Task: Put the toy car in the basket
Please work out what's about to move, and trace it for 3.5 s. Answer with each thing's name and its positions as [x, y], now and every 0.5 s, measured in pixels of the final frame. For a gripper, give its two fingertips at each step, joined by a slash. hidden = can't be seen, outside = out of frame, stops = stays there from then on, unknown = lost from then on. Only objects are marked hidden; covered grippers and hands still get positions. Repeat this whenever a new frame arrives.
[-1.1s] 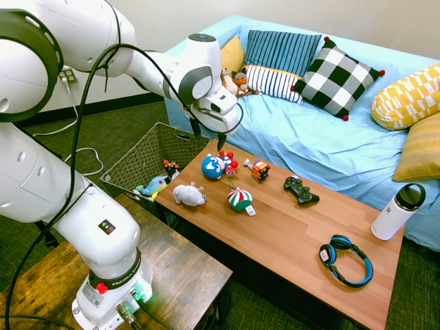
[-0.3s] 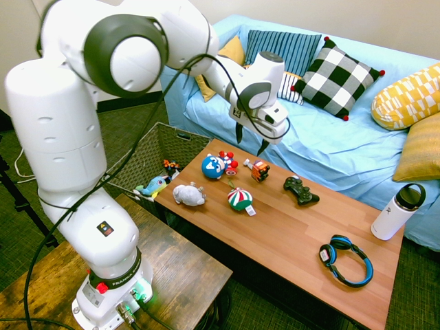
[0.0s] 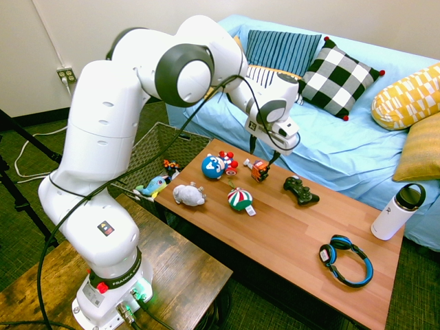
orange toy car: [258, 170] [258, 170] [258, 170] [258, 170] [257, 168] [235, 141] [163, 151] [157, 146]
gripper: [267, 161]/[252, 150] [269, 173]/[254, 162] [270, 174]/[255, 164] [269, 173]/[254, 163] [268, 171]/[256, 163] [253, 143]/[239, 136] [168, 148]/[154, 145] [164, 143]/[152, 140]

